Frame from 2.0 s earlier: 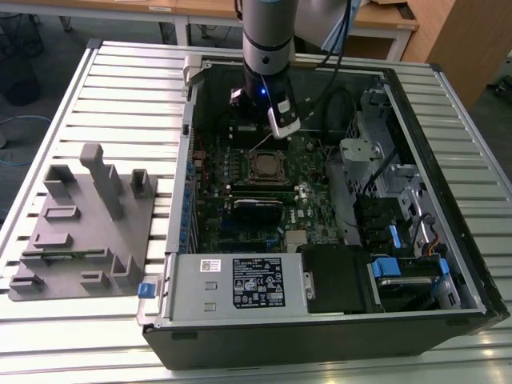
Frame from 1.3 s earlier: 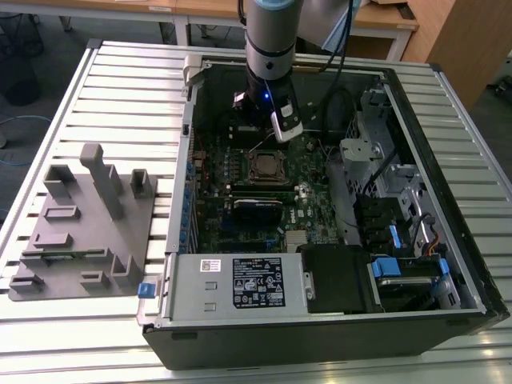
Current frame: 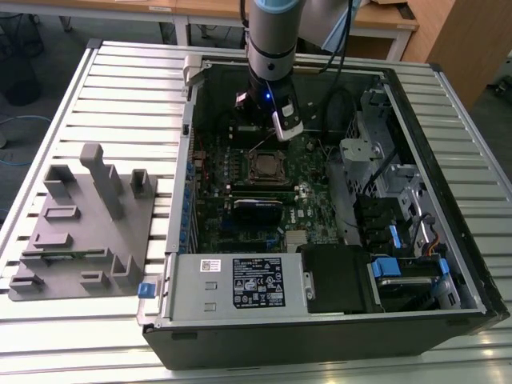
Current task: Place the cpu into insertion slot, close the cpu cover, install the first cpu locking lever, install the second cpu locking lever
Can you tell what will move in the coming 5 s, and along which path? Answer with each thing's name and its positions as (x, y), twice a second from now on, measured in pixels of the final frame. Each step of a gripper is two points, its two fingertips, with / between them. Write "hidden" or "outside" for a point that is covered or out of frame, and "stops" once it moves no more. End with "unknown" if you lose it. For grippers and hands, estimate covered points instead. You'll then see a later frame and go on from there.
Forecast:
black robot gripper: (273, 134)/(277, 133) (273, 134)/(277, 133) (274, 135)/(278, 134) (275, 137)/(279, 136) (276, 139)/(280, 138) (276, 139)/(280, 138) stops

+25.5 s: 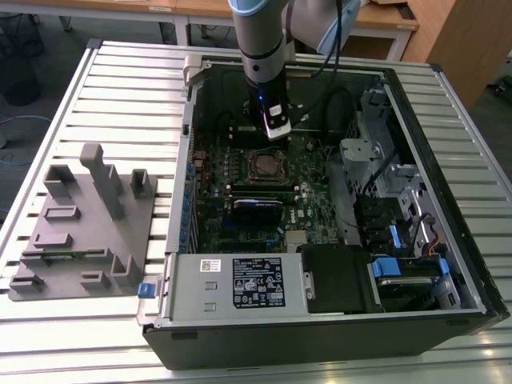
black robot gripper: (277, 146)/(281, 146) (276, 140)/(280, 140) (276, 134)/(280, 134) (275, 132)/(279, 131) (275, 129)/(279, 128) (274, 128)/(278, 127) (273, 129)/(277, 128) (272, 130)/(276, 129) (272, 131)/(276, 131) (273, 134)/(277, 133) (273, 137)/(277, 136)

